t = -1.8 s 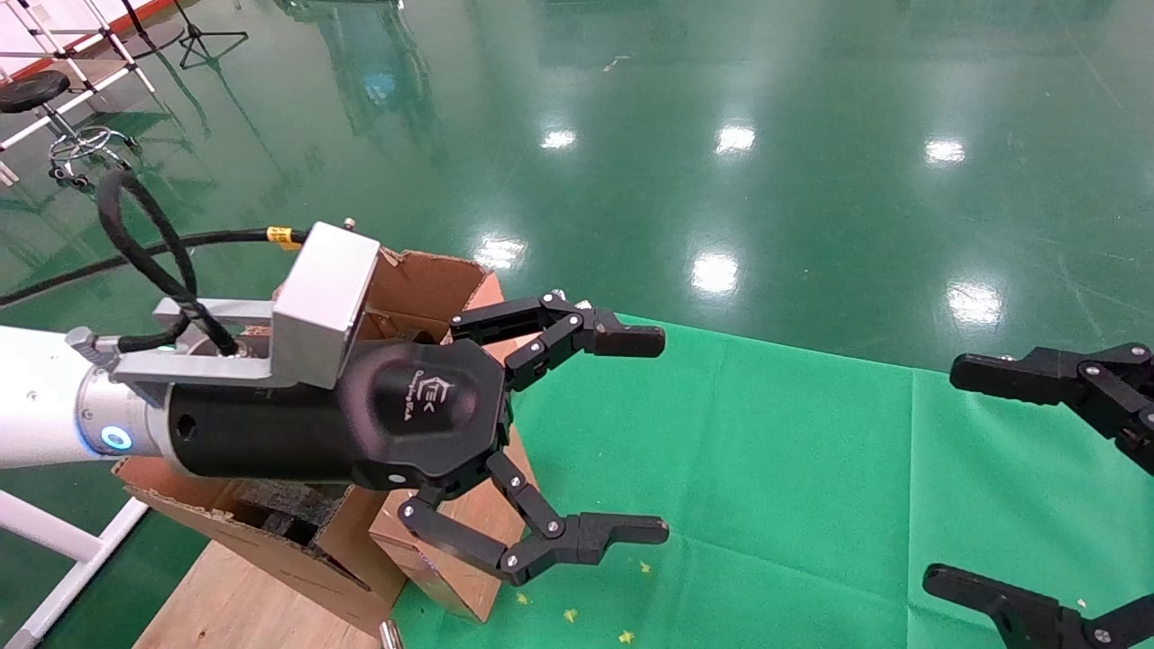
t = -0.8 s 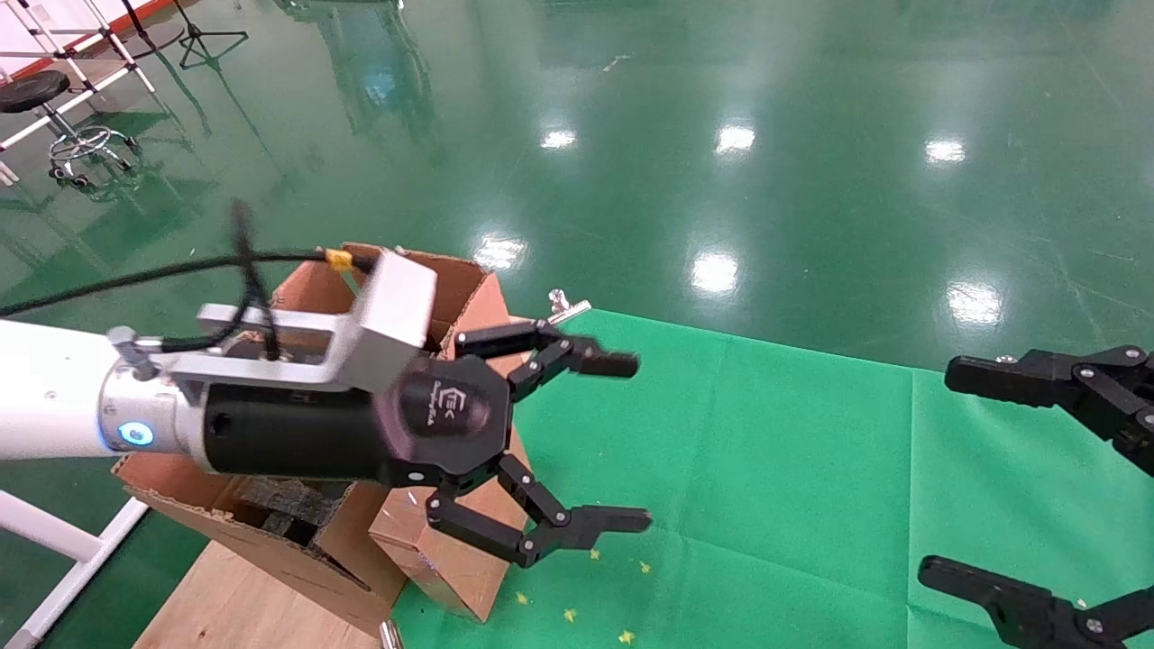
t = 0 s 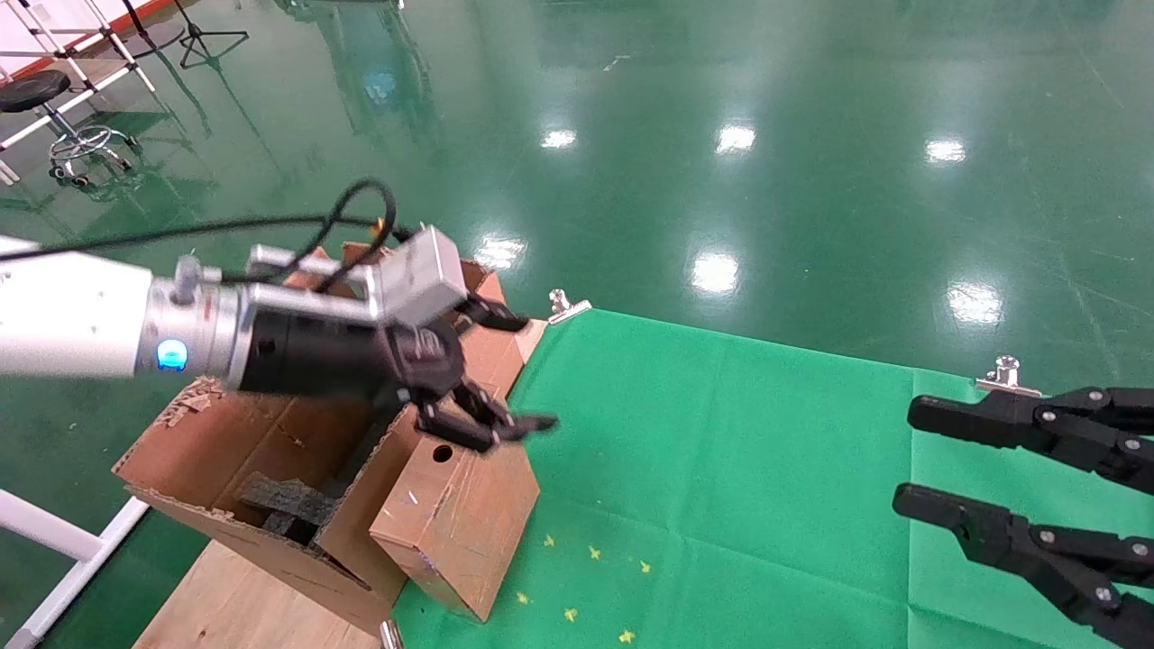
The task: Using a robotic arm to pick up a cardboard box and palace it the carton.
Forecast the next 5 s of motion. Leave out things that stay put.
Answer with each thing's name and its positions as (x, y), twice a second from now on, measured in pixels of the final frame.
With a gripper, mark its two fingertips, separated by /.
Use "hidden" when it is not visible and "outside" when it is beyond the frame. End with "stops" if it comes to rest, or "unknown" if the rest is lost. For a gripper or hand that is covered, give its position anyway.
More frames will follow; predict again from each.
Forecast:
small cardboard box: (456, 499) (456, 499) (456, 499) (456, 499) (456, 499) (456, 498) (474, 471) (409, 133) (231, 278) (245, 339) (259, 393)
robot's left gripper: (552, 418)/(536, 336) (497, 364)/(464, 306) (491, 419)/(455, 367) (490, 470)/(457, 415) (489, 473)/(457, 418) (490, 467)/(463, 422) (505, 390)/(489, 367) (401, 126)/(384, 107) (268, 217)/(252, 200) (256, 311)/(242, 297) (267, 335)/(254, 323)
robot's right gripper: (1083, 568)/(1092, 467) (1074, 527)/(1077, 497) (1073, 517)/(1074, 507) (1074, 516)/(1074, 506) (1074, 520)/(1075, 503) (1078, 549)/(1084, 479) (1104, 606)/(1115, 446) (1128, 639)/(1139, 433) stops

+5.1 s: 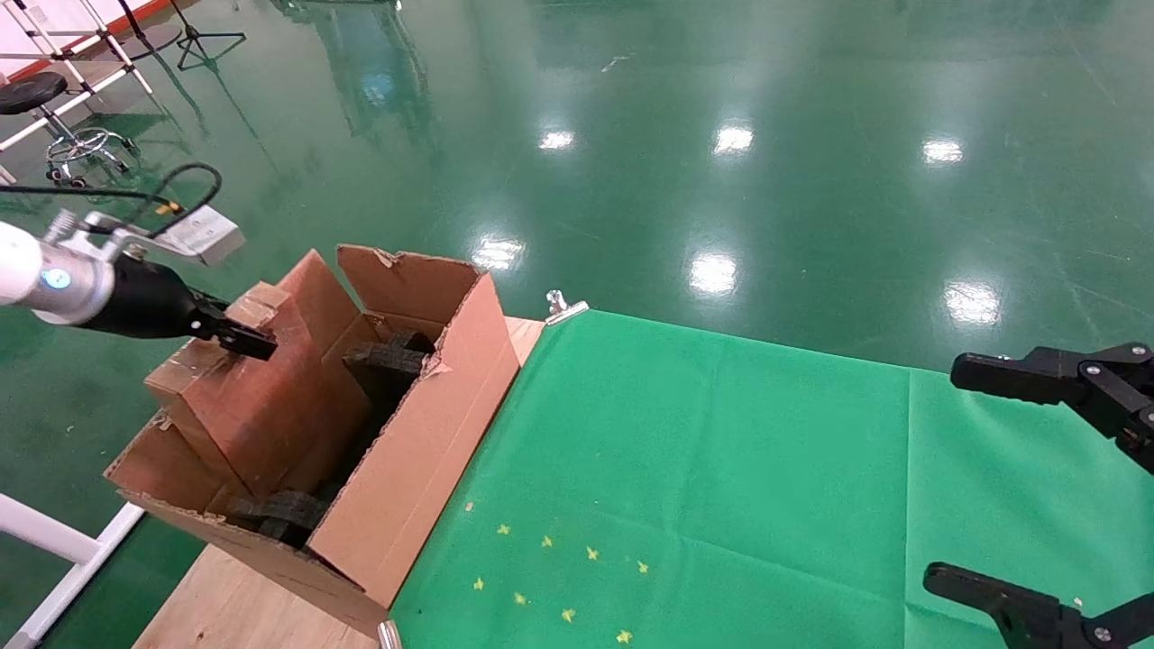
small cardboard box: (261, 398) (281, 388) (288, 398) (284, 422) (293, 433) (334, 462) stops
robot's left gripper: (274, 340)/(261, 328) (308, 317)/(295, 307) (314, 351)/(301, 343) (294, 386)/(281, 379) (286, 385)/(271, 379) (296, 375)/(269, 364) (322, 296)/(281, 278) (342, 271)/(296, 246) (423, 253)/(383, 217) (512, 268)/(479, 215) (599, 346)/(578, 256)

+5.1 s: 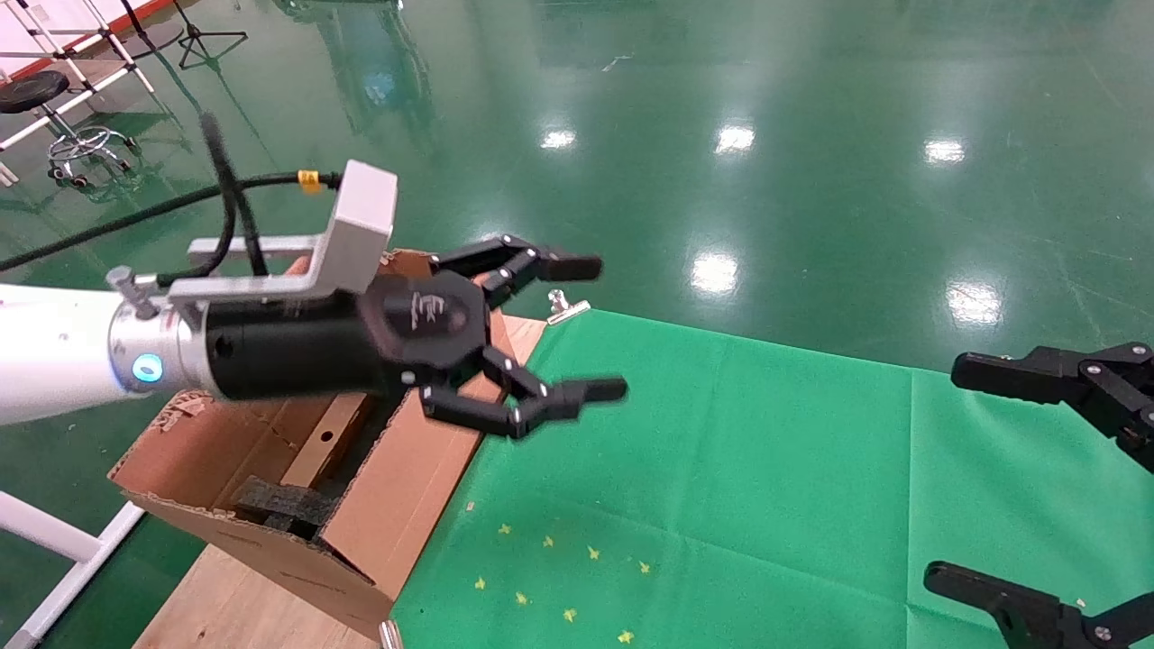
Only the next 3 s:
robot's left gripper: (615, 375)/(598, 273) (661, 541)/(665, 372) (659, 528)/(661, 364) (657, 516)/(658, 357) stops

